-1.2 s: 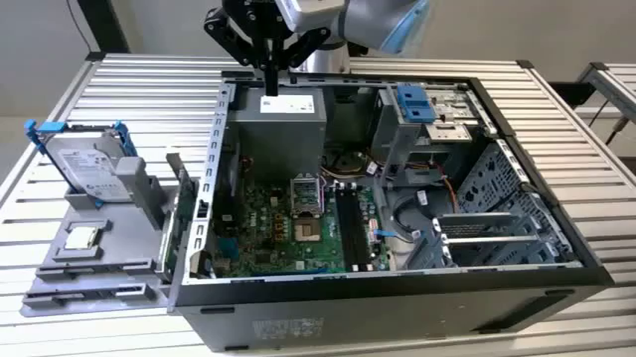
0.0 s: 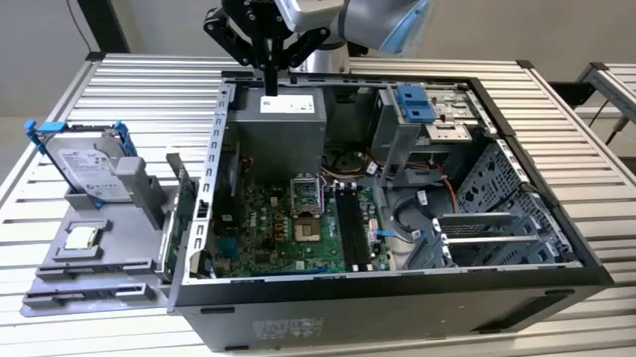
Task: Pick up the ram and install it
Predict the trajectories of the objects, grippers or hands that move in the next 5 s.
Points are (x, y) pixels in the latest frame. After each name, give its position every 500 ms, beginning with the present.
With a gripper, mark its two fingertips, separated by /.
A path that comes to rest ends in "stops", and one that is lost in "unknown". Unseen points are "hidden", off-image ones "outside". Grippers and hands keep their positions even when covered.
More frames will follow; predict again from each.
gripper: (273, 95)/(273, 95) (268, 95)/(268, 95) (262, 95)/(262, 95) (255, 95)/(255, 95) (246, 95)/(246, 95) (237, 95)/(237, 95) (227, 95)/(227, 95) (217, 96)/(217, 96) (206, 96)/(206, 96) (195, 96)/(195, 96) (183, 96)/(183, 96)

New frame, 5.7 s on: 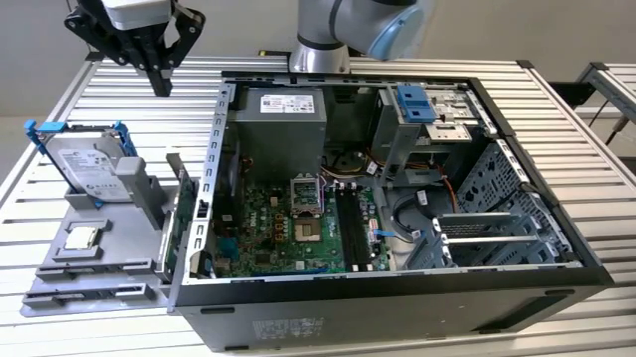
gripper: (167, 97)/(167, 97) (154, 97)/(154, 97) (140, 97)/(140, 97) (127, 97)/(127, 97) (114, 98)/(114, 98) (102, 98)/(102, 98) (91, 98)/(91, 98) (84, 98)/(84, 98) (77, 99)/(77, 99) (70, 99)/(70, 99) (63, 99)/(63, 99)

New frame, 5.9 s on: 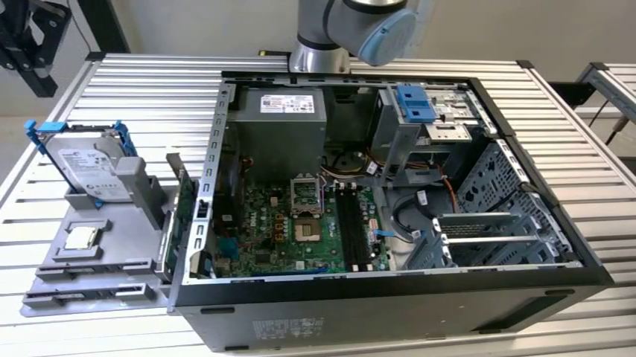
gripper: (50, 99)/(50, 99) (49, 99)/(49, 99) (45, 104)/(45, 104) (39, 113)/(39, 113) (32, 122)/(32, 122) (27, 131)/(27, 131) (23, 141)/(23, 141) (17, 152)/(17, 152) (13, 160)/(13, 160) (9, 170)/(9, 170) (4, 182)/(4, 182)

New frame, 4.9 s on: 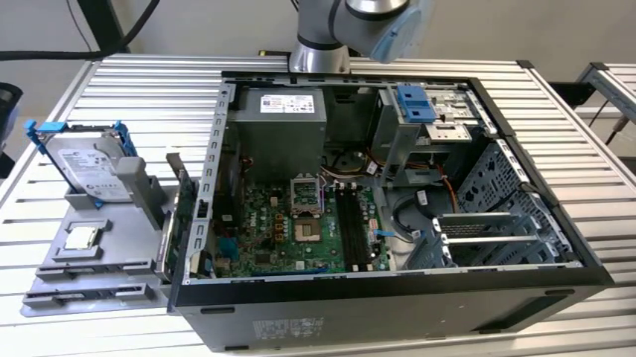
gripper: (5, 180)/(5, 180) outside outside outside stops

